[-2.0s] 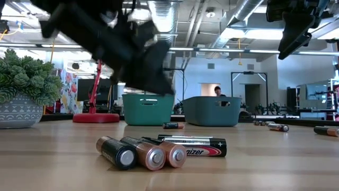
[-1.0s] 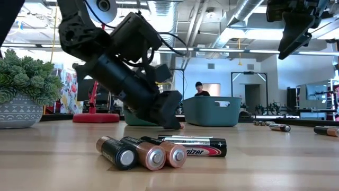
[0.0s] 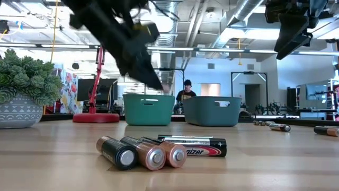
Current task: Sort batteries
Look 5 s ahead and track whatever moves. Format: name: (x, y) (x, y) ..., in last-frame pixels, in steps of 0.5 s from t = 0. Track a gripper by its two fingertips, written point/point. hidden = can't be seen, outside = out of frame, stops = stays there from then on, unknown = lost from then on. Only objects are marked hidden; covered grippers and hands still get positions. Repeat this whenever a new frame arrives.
black and copper battery: (161, 88) (141, 54) (145, 62) hidden hidden hidden hidden hidden hidden hidden hidden
silver and black battery: (280, 127) (280, 127) (280, 127) (280, 127) (280, 127) (280, 127) (280, 127) (280, 127) (278, 127) (277, 102) (241, 73)
robot's left gripper: (158, 88)/(159, 87) (138, 53)/(138, 52) (146, 70)/(146, 70) (143, 110)/(143, 109) (148, 113)/(147, 113) (150, 93)/(150, 93) (150, 71)/(151, 70) (150, 71)/(151, 70) (150, 71)/(151, 69) (153, 70)/(154, 68) (156, 68)/(157, 67)
robot's right gripper: (276, 52)/(279, 59) (261, 42)/(265, 52) (258, 45)/(265, 54) (254, 49)/(262, 57) (254, 50)/(262, 58) (255, 73)/(265, 78) (271, 103)/(283, 103) (276, 130)/(286, 128) (280, 135)/(281, 135) (277, 101)/(277, 101) (235, 69)/(235, 69)

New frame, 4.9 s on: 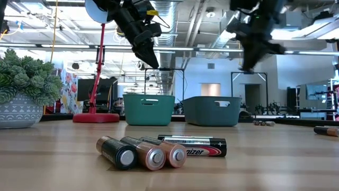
silver and black battery: (247, 71) (217, 84) hidden hidden hidden hidden hidden hidden hidden hidden hidden
silver and black battery: (270, 124) (270, 124) (270, 124) (270, 124) (270, 124) (270, 124) (270, 124) (270, 124) (271, 124) (270, 120) (262, 100)
robot's left gripper: (156, 68)/(157, 66) (154, 69)/(156, 66) (142, 55)/(144, 51) (138, 58)/(141, 54) stops
robot's right gripper: (242, 70)/(242, 70) (211, 82)/(211, 82) (207, 110)/(208, 111) (206, 116)/(208, 116) (206, 116)/(209, 116) (205, 112)/(210, 112) (218, 82)/(223, 83) (259, 105)/(266, 106) (267, 124)/(274, 124) (272, 131)/(276, 131) (277, 115)/(278, 115)

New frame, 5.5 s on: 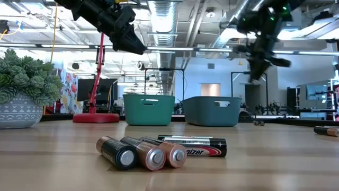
black and copper battery: (256, 123) (256, 123) (256, 123) (256, 123) (256, 123) (256, 123) (256, 123) (255, 123) (254, 123) (240, 90) (206, 66)
silver and black battery: (262, 123) (262, 123) (262, 123) (262, 123) (262, 123) (262, 123) (262, 123) (267, 123) (275, 124) stops
robot's left gripper: (142, 53)/(144, 50) (141, 55)/(143, 52) (140, 56)/(141, 53) (141, 54)/(141, 51) (140, 54)/(140, 50) (139, 49)/(139, 43) (131, 51)/(130, 44) (122, 57)/(120, 51) (115, 62)/(112, 57) (111, 59)/(108, 54) (97, 62)/(94, 56)
robot's right gripper: (248, 81)/(248, 81) (208, 83)/(209, 83) (207, 111)/(208, 111) (206, 113)/(211, 113) (208, 88)/(212, 89) (252, 91)/(258, 93) (257, 112)/(263, 113) (254, 126)/(259, 126) (254, 127)/(255, 127) (254, 100)/(254, 100) (203, 56)/(203, 56)

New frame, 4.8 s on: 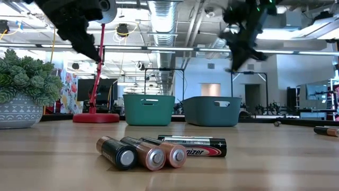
black and copper battery: (231, 71) (168, 58) hidden hidden hidden hidden hidden hidden hidden hidden hidden
silver and black battery: (278, 124) (273, 123) (270, 123) stops
robot's left gripper: (100, 60)/(97, 55) (96, 63)/(93, 57) stops
robot's right gripper: (228, 70)/(228, 70) (167, 59)/(167, 59) (159, 105)/(159, 105) (157, 110)/(158, 110) (157, 109)/(158, 110) (159, 78)/(162, 80) (219, 50)/(222, 50) (267, 87)/(272, 87) (273, 116)/(279, 116) (270, 115)/(275, 114) (266, 110)/(275, 110)

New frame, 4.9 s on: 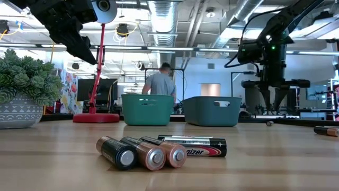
robot's left gripper: (95, 62)/(91, 56) (95, 62)/(91, 56) (95, 62)/(91, 56) (97, 62)/(92, 57) (97, 62)/(93, 57) (97, 62)/(93, 57) (96, 62)/(93, 57) (97, 62)/(93, 57) (97, 62)/(92, 58) (98, 60)/(92, 57) (109, 49)/(103, 44)
robot's right gripper: (267, 110)/(275, 110) (264, 123)/(278, 123) (269, 130)/(270, 130) (266, 113)/(267, 113) (220, 79)/(220, 80) (205, 110)/(206, 110) (206, 121)/(209, 121) (206, 120)/(211, 121) (205, 73)/(210, 76) (234, 33)/(238, 37) (269, 61)/(271, 68)

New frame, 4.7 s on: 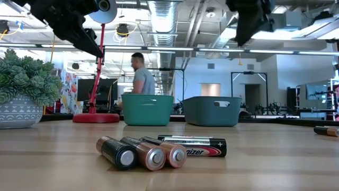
robot's left gripper: (103, 55)/(97, 51) (114, 48)/(104, 42) (115, 47)/(83, 37) (105, 93)/(58, 92) (113, 114)/(73, 116) stops
robot's right gripper: (237, 43)/(241, 48) (305, 58)/(305, 67) (326, 54)/(323, 64) (325, 51)/(322, 62) stops

